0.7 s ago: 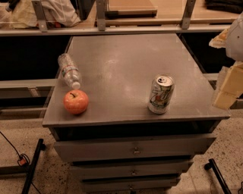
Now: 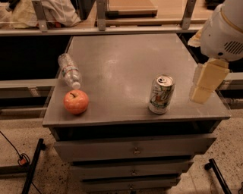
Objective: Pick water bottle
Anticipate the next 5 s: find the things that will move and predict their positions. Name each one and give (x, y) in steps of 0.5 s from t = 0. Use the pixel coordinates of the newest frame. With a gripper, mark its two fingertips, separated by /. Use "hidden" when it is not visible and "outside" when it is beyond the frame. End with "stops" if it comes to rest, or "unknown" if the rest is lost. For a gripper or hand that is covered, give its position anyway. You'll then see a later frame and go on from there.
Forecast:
robot gripper: (196, 101)/(189, 43) (153, 90)/(152, 38) (135, 86)/(137, 36) (125, 82)/(130, 35) (105, 76)/(117, 35) (86, 74)/(104, 37) (71, 73)/(100, 41) (61, 74)/(97, 46) (57, 78)/(92, 51) (55, 82)/(88, 57) (59, 83)/(85, 61)

